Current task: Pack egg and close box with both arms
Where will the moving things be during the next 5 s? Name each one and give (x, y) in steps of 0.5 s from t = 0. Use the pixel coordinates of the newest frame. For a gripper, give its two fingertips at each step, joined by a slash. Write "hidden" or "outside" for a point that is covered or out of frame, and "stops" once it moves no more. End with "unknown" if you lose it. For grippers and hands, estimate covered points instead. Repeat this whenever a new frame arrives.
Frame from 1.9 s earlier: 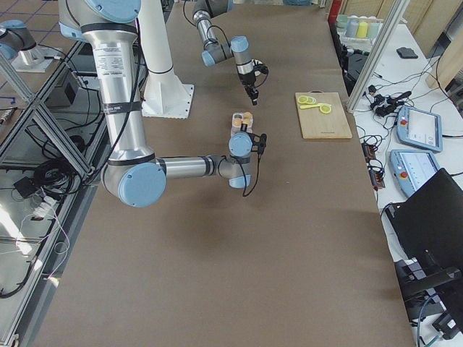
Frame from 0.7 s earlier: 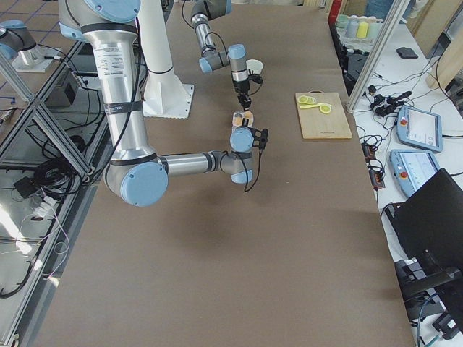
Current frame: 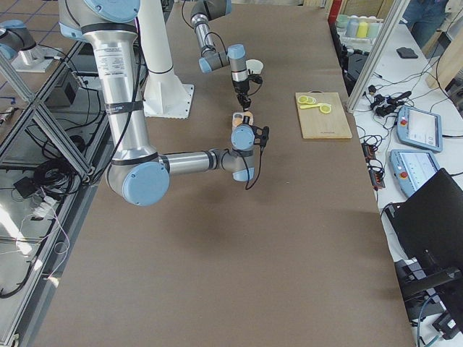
robot's right gripper: (244, 129)/(244, 130) (245, 125)/(245, 125) (248, 120)/(248, 121) (249, 118)/(249, 118) (249, 114)/(249, 114) (250, 109)/(249, 109) (250, 105)/(250, 105) stops

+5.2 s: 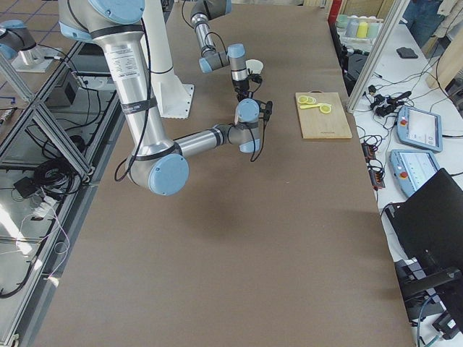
robot's left gripper: (246, 114)/(246, 114) (246, 114)/(246, 114) (246, 114)/(246, 114) (246, 113)/(246, 113) (246, 113)/(246, 113) (246, 113)/(246, 113) (246, 113)/(246, 113) (245, 108)/(245, 108) (246, 105)/(246, 105) (250, 95)/(253, 97) (268, 66)/(274, 69)
robot's right gripper: (247, 106)/(247, 106) (247, 104)/(247, 104) (247, 103)/(247, 104) (247, 103)/(247, 103) (246, 103)/(246, 103) (245, 103)/(245, 103) (245, 101)/(244, 105) (245, 101)/(244, 105) (245, 100)/(244, 105) (250, 94)/(247, 109) (263, 110)/(259, 129)

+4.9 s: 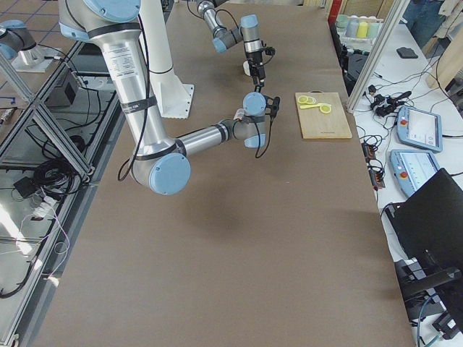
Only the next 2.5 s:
robot's left gripper: (266, 70)/(272, 73) (278, 32)/(281, 39) (273, 13)/(273, 21) (270, 1)/(267, 8) outside/(266, 5) outside/(263, 4)
robot's right gripper: (262, 106)/(258, 124) (271, 157)/(271, 177) (270, 209)/(278, 229) (255, 231)/(261, 256) (249, 207)/(252, 233) (248, 207)/(249, 233)

